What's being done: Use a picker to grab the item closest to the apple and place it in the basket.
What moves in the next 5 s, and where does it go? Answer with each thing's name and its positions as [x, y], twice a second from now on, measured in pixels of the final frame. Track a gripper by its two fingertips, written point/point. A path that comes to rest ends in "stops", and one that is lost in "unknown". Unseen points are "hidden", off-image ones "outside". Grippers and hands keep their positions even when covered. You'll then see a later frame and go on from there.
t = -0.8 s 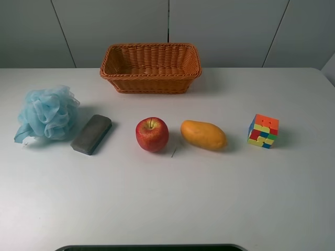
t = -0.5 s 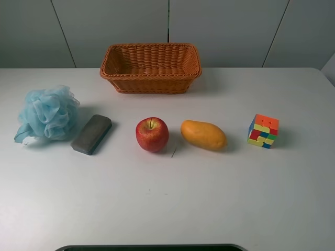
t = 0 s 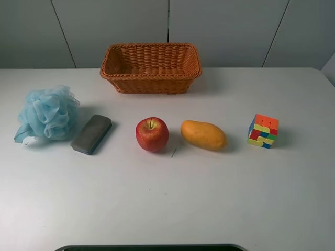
yellow-orange mango: [204, 135] [204, 135] [204, 135] [204, 135] [204, 135] [204, 135] [203, 135] [203, 131] [194, 101] [179, 58] [166, 35]
black robot gripper: outside outside outside [214, 122]/[244, 117] [204, 137]/[226, 132] [198, 147]/[215, 143] [197, 153]/[213, 147] [199, 146]/[215, 139] [188, 116]/[206, 107] [171, 71]/[189, 62] [157, 45]/[175, 37]

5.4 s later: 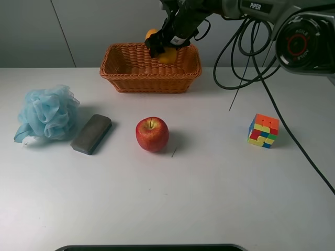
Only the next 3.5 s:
yellow-orange mango: [161, 47] [160, 55] [158, 64] [156, 68] stops
black robot gripper: [152, 57]/[170, 50] [150, 61]/[172, 54] [149, 55]/[178, 47] [162, 36]/[195, 28] [207, 29]/[252, 22] [274, 52]/[334, 50] outside outside

